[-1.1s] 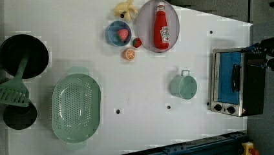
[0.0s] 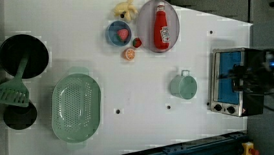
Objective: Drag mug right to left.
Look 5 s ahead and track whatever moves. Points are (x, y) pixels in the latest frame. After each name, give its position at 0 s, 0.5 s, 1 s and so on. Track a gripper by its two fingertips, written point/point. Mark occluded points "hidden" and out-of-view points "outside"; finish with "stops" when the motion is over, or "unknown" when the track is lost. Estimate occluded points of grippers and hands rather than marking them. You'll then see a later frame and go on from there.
green mug: (184, 86) (184, 86) (184, 86) (184, 86) (183, 86) (181, 87) (174, 88) (164, 88) (155, 89) (147, 90) (140, 89)
robot gripper: (218, 77)/(236, 88) (192, 87)/(209, 90) (186, 87)/(202, 88) (172, 92)/(188, 91) (168, 94)/(182, 93) (168, 91)/(176, 91) (160, 91)/(168, 91) (150, 89)/(159, 89) (141, 91)/(149, 91) (132, 90)/(140, 90) (125, 89)/(134, 89)

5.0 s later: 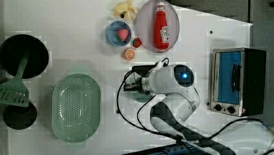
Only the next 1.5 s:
green mug: (140, 89) (130, 89) (125, 89) (123, 88)
robot gripper: (124, 89)/(133, 89) (114, 88)/(124, 88) (112, 90)/(124, 91) (114, 93)/(129, 95)

